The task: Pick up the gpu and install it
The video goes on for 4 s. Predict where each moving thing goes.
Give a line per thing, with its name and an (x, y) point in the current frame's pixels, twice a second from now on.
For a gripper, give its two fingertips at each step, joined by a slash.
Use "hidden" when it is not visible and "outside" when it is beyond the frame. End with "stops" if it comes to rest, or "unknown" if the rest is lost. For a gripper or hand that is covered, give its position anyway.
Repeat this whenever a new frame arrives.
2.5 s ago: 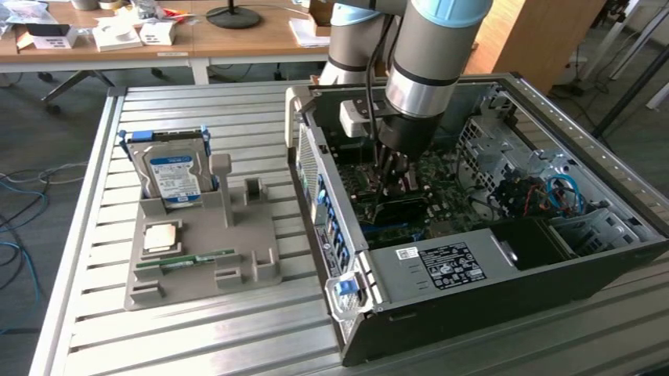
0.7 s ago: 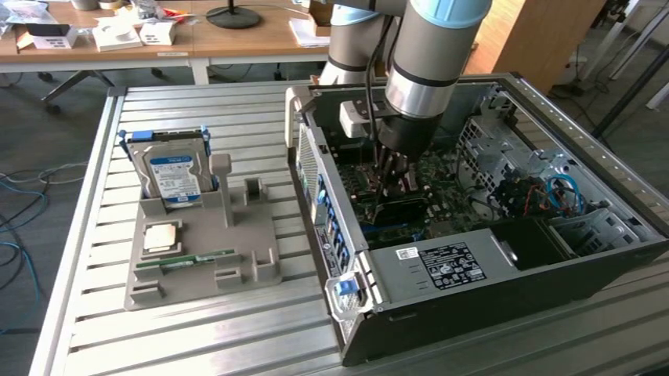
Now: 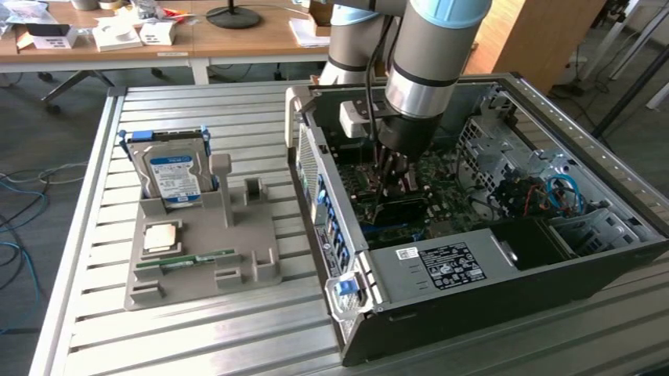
black robot gripper: (389, 201)/(386, 192) (389, 200)/(386, 192) (389, 198)/(386, 190) (390, 195)/(387, 187) (390, 193)/(387, 185) (391, 189)/(388, 181) (392, 185)/(389, 177) (393, 182)/(390, 173) (394, 180)/(391, 171)

